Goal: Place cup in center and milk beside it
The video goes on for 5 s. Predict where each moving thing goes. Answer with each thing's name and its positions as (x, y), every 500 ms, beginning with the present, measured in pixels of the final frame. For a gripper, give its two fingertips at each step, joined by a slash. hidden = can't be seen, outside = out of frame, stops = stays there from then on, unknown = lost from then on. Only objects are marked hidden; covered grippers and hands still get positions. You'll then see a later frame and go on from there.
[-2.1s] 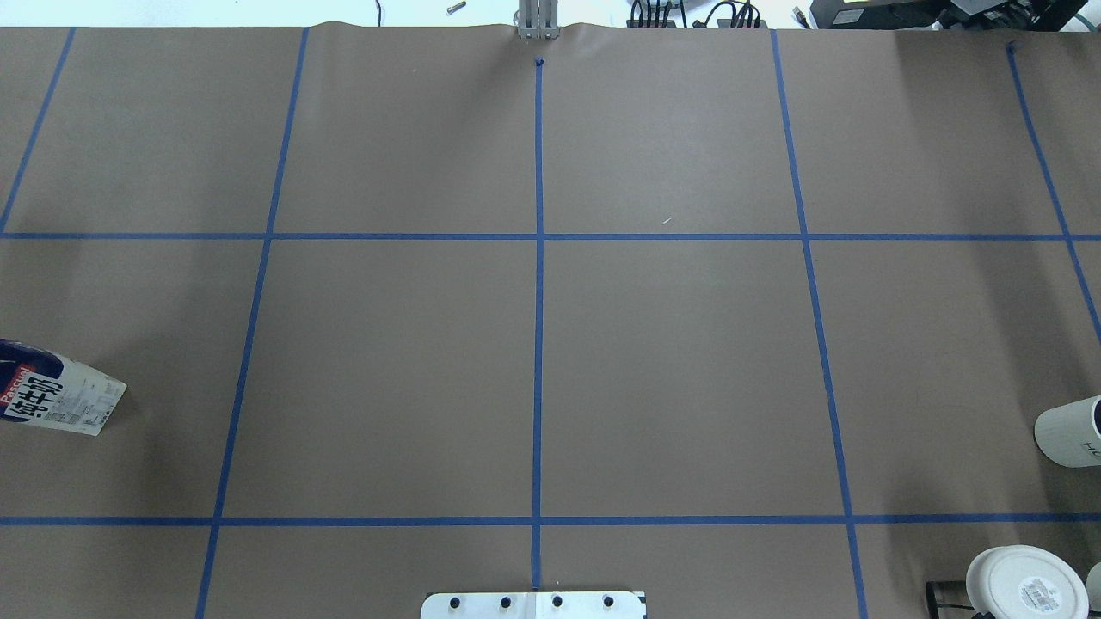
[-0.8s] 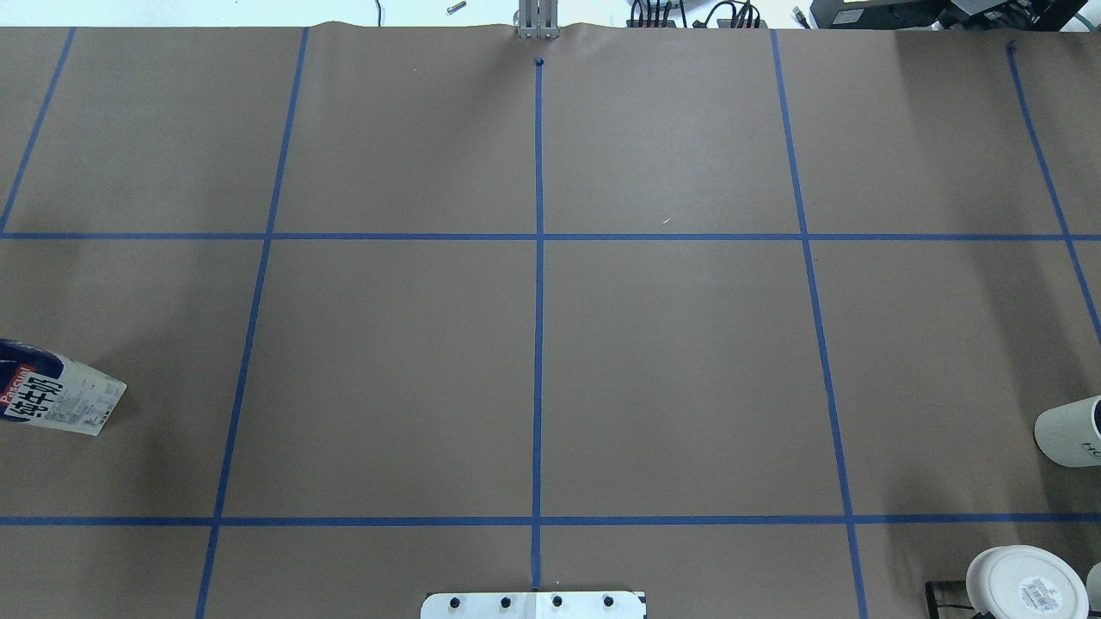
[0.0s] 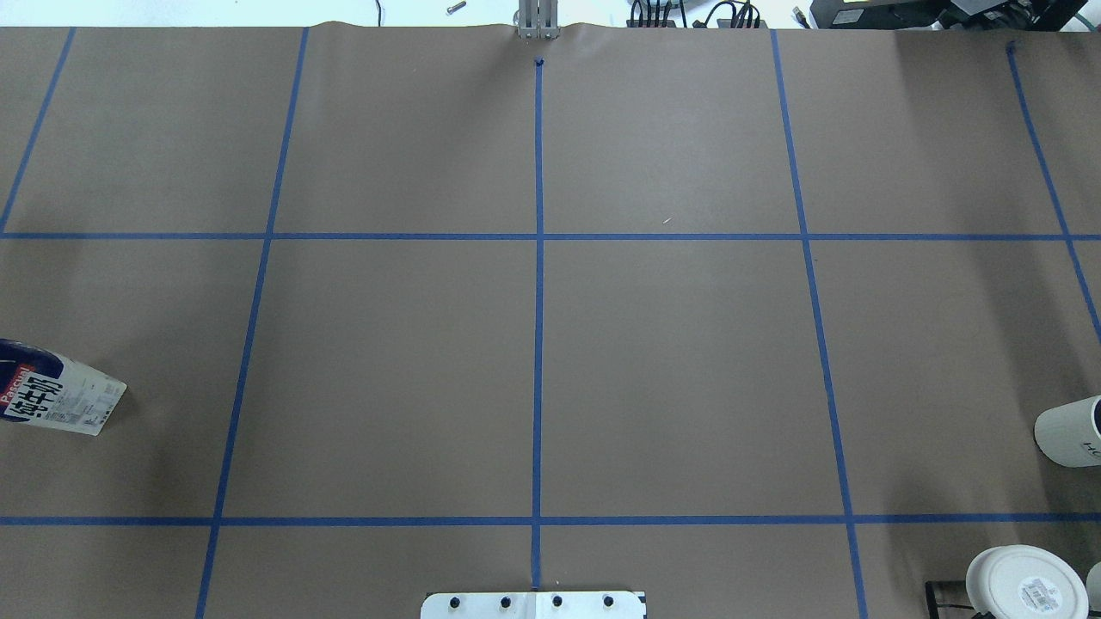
white mug: (1077, 432) (1077, 432) (1077, 432) (1077, 432) (1077, 432) (1077, 432) (1072, 420) (1061, 393) (988, 324) (842, 204) (636, 175)
robot's right gripper: outside outside outside outside outside outside outside outside (1069, 305)/(1072, 305) (905, 174)/(908, 174) (670, 171)/(673, 171)

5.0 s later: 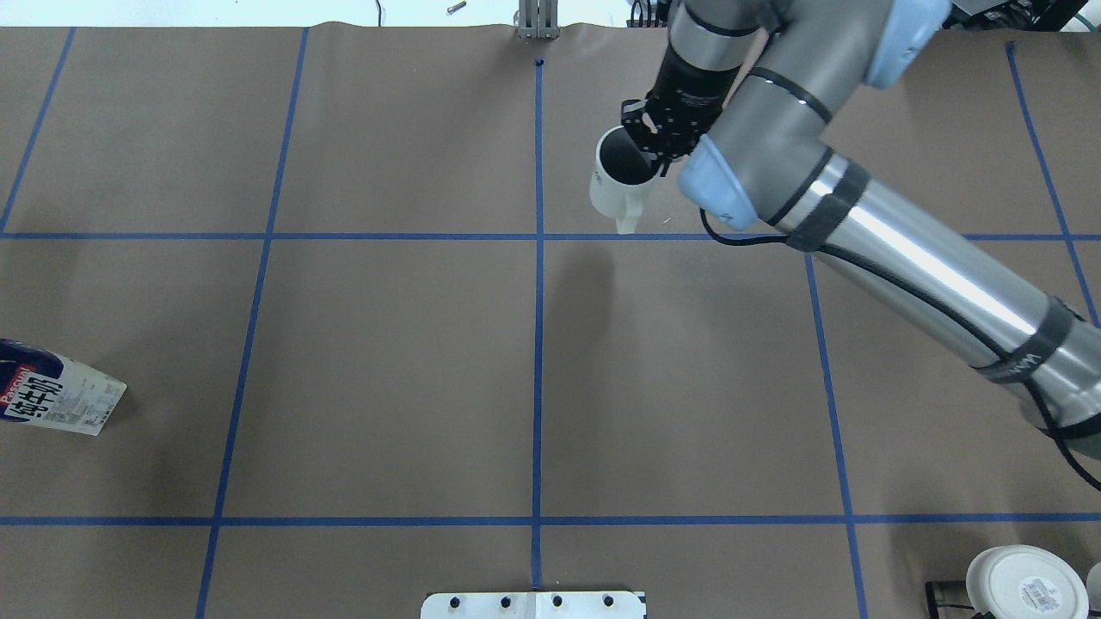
white mug: (623, 175) (560, 192) (556, 213) stops
robot's left gripper: outside outside outside outside outside outside outside outside outside outside/(13, 394) outside/(19, 400)
robot's right gripper: (660, 171)/(664, 172) (584, 189)/(587, 190) (584, 214)/(588, 215) (568, 190)/(613, 199) (628, 151)/(693, 167) (683, 154)/(748, 168) (693, 159)/(758, 173) (700, 167)/(764, 180) stops

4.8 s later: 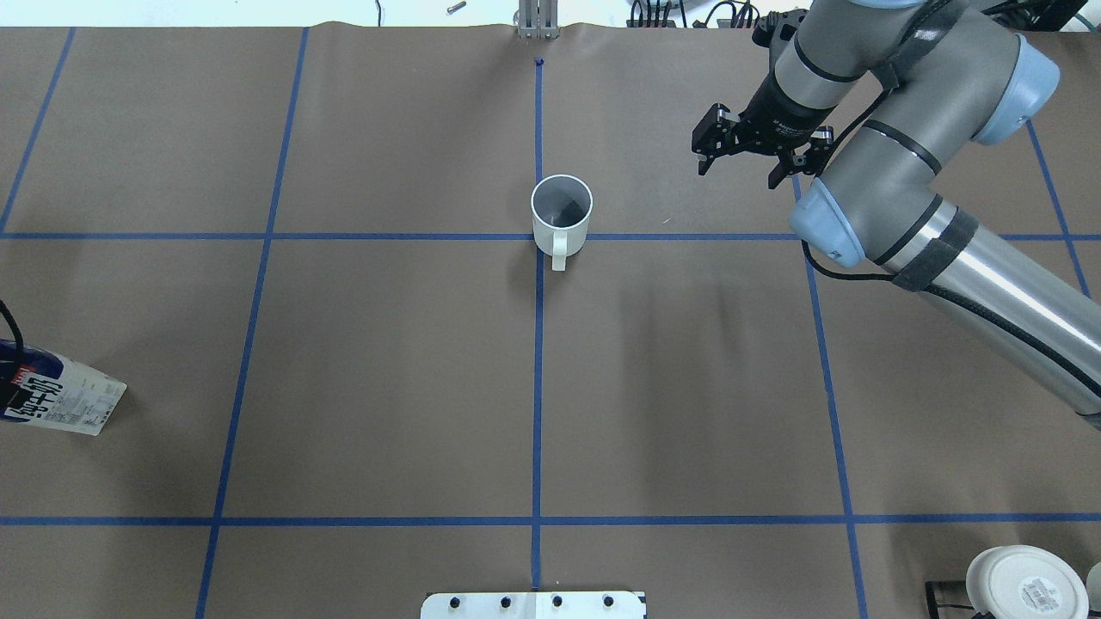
blue and white milk carton: (53, 389) (53, 389) (51, 384) (61, 356) (127, 304) (266, 257) (405, 209) (479, 193) (491, 199) stops
robot's left gripper: outside/(19, 398) outside/(18, 400) outside/(12, 393) outside/(11, 370) (54, 267)/(94, 277) (222, 184)/(264, 187) (405, 165)/(444, 161) (454, 174)/(491, 170) (465, 186)/(500, 182) (454, 173)/(519, 163) (353, 118)/(430, 105)

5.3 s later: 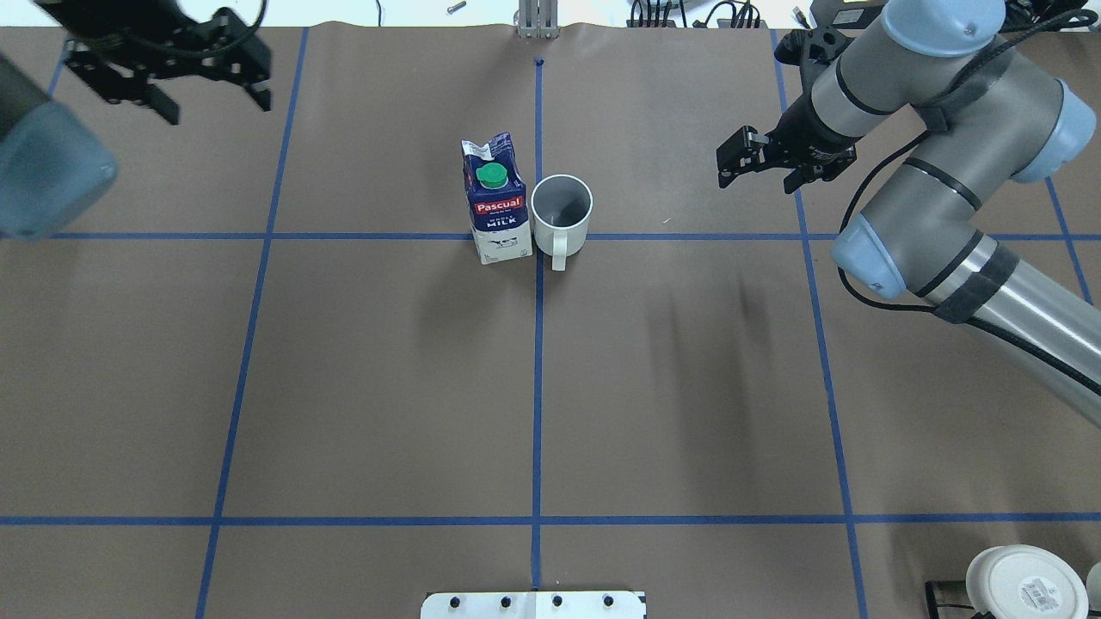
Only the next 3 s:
robot's left gripper: (180, 116)/(265, 105) outside/(25, 155) outside outside outside stops
robot's right gripper: (727, 182)/(788, 187) (863, 147)/(923, 150) (1051, 142)/outside outside outside outside outside

